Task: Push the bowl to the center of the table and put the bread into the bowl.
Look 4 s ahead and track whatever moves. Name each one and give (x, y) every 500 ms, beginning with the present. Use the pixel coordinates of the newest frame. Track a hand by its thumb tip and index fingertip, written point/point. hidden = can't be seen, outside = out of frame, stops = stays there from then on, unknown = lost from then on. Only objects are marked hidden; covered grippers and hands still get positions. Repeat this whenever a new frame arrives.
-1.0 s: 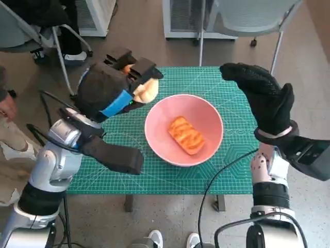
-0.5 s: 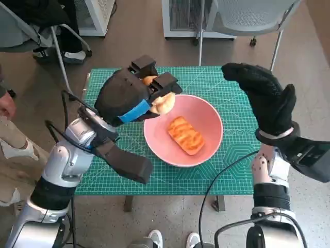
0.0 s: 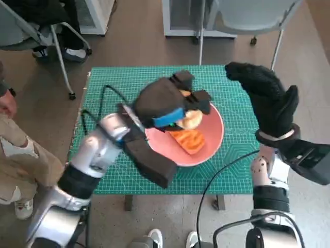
round golden bread bun: (187, 111) (186, 116) (186, 118) (186, 116) (190, 118) (193, 119) stops
left robot hand: (184, 128)/(208, 112) (184, 132)/(207, 115) (185, 136)/(209, 113) (184, 132)/(211, 98) (184, 130)/(208, 91) (182, 125)/(202, 81) (165, 106)/(175, 52) (130, 89)/(125, 23) (122, 97)/(118, 34)
right robot hand: (294, 86)/(226, 67) (297, 89)/(229, 70) (295, 89)/(228, 70) (295, 89)/(228, 70) (295, 88)/(228, 69) (296, 87)/(229, 68) (301, 83)/(231, 63) (307, 72)/(233, 50) (302, 70)/(229, 48)

